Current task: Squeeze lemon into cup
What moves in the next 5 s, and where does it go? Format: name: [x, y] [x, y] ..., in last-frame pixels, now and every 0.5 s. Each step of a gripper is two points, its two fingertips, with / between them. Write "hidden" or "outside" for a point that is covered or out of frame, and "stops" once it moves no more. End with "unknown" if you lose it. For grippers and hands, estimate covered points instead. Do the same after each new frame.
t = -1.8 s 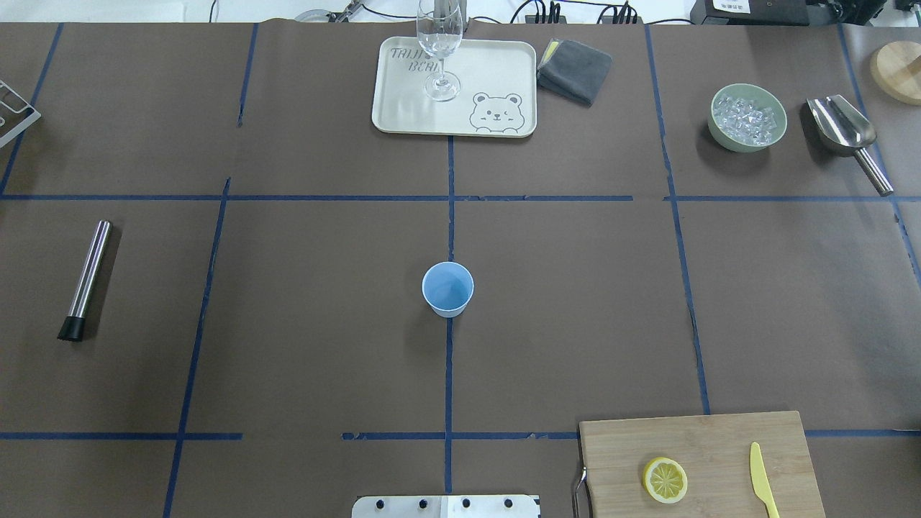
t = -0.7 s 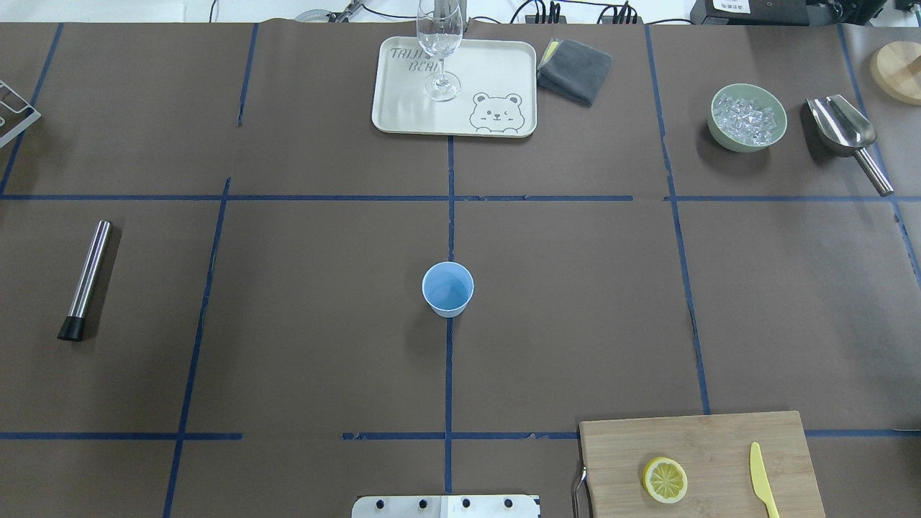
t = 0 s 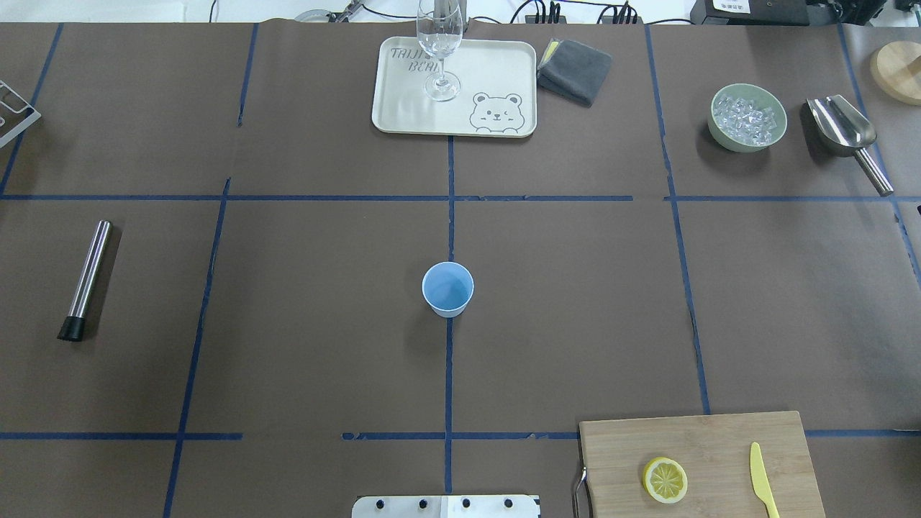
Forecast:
robot's right gripper: outside [881, 225]/outside [815, 262]/[861, 254] [722, 332]/[775, 326] [654, 418]/[711, 411] [635, 460]/[694, 455] [635, 468]/[695, 467] [638, 477]/[696, 477] [641, 477]/[695, 477] [646, 476]/[686, 477] [644, 474]/[683, 476]

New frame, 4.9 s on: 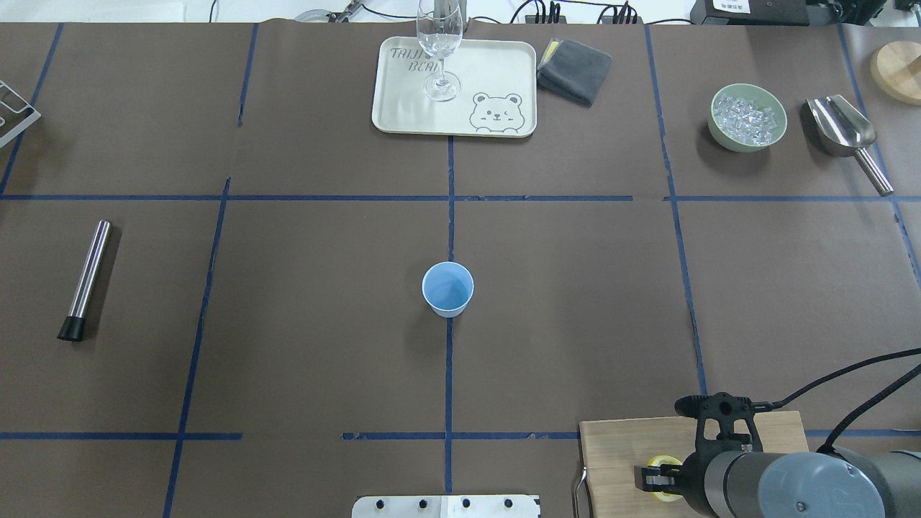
lemon slice: [665, 478] [664, 476] [663, 474] [667, 473] [674, 472] [674, 466] [657, 452] [613, 414] [551, 353] [491, 304] [454, 283]
lemon slice: [665, 481] [665, 479] [664, 477] [667, 475] [672, 473] [672, 466] [672, 462] [672, 460] [672, 460] hidden hidden
robot's right gripper: [644, 475]/[684, 476] [644, 474]/[683, 476] [651, 472]/[678, 473] [655, 471]/[684, 472] [660, 470]/[690, 471] [662, 466]/[692, 468] [648, 450]/[679, 453] [603, 414]/[634, 419] [537, 341]/[569, 350] [472, 285]/[503, 296] [438, 268]/[471, 280]

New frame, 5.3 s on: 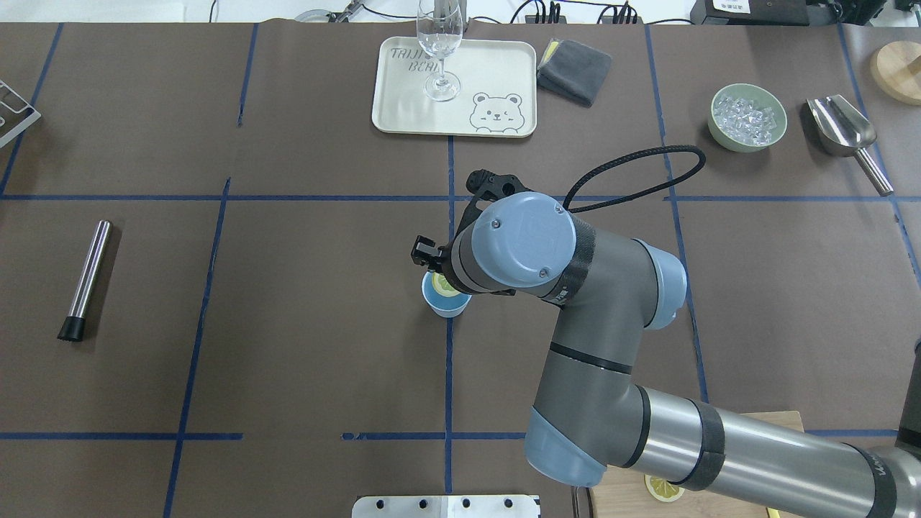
steel muddler with black tip: [86, 281] [86, 281] [86, 281] [86, 281] [86, 281] [86, 281] [91, 272] [161, 258] [293, 231] [397, 214] [440, 223]
robot's left gripper: outside outside outside [10, 208]/[52, 217] [79, 231]/[122, 235] [78, 237]/[115, 241] [93, 238]/[108, 240] [149, 204]/[164, 208] [326, 185]/[338, 193] [425, 147]/[440, 159] [429, 178]/[447, 186]
robot's right gripper: [435, 267]/[469, 280] [435, 269]/[476, 285] [443, 263]/[492, 283] [555, 228]/[610, 247] [609, 219]/[665, 235] [612, 219]/[668, 236] [611, 219]/[667, 235] [629, 231]/[687, 248] [663, 237]/[721, 255] [676, 227]/[735, 247] [682, 224]/[740, 244]

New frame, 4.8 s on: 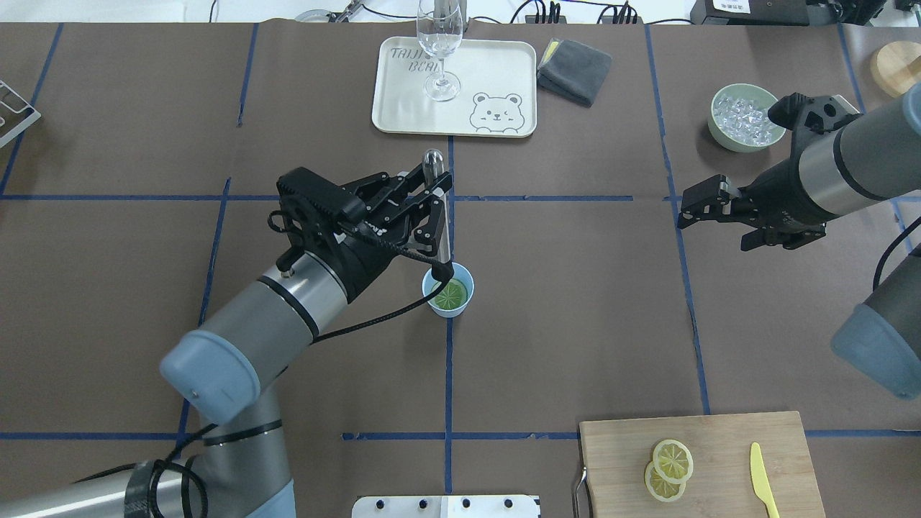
steel muddler with black tip: [439, 217] [442, 231] [446, 238] [451, 242] [456, 246] [433, 227] [381, 187] [290, 188] [166, 226] [130, 240] [111, 250]
robot's left gripper: [431, 168]/[449, 176] [433, 182]/[451, 190] [435, 201]/[452, 209] [437, 231]/[453, 238] [452, 216]/[469, 226] [454, 175]/[474, 186] [402, 137]/[421, 147] [289, 114]/[305, 123] [165, 171]/[180, 173] [105, 218]/[122, 219] [99, 219]/[116, 221]

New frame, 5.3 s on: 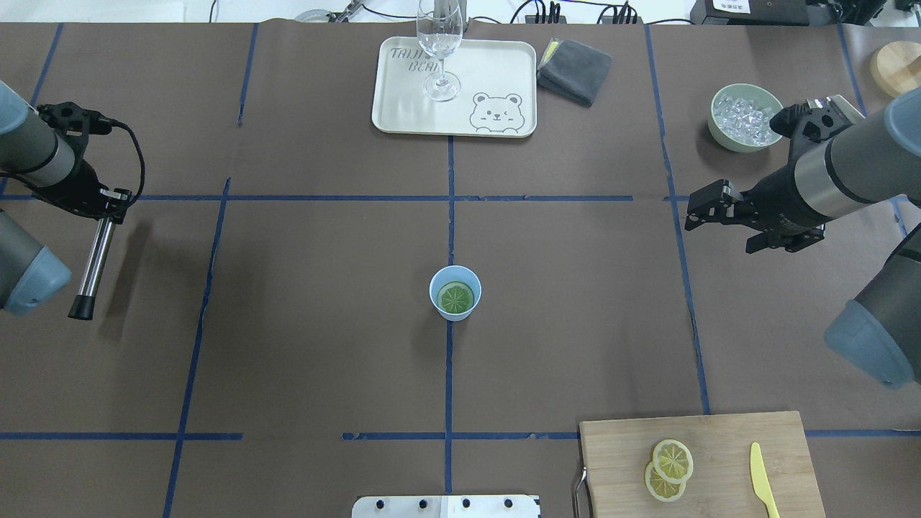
robot's left gripper: [104, 217]/[121, 220] [100, 220]/[117, 222] [85, 217]/[125, 222] [19, 175]/[73, 184] outside outside outside outside outside outside outside
robot's right gripper: [689, 226]/[745, 247] [688, 226]/[744, 247] [689, 226]/[745, 247] [728, 213]/[786, 229] [837, 191]/[897, 197] outside outside outside outside outside outside

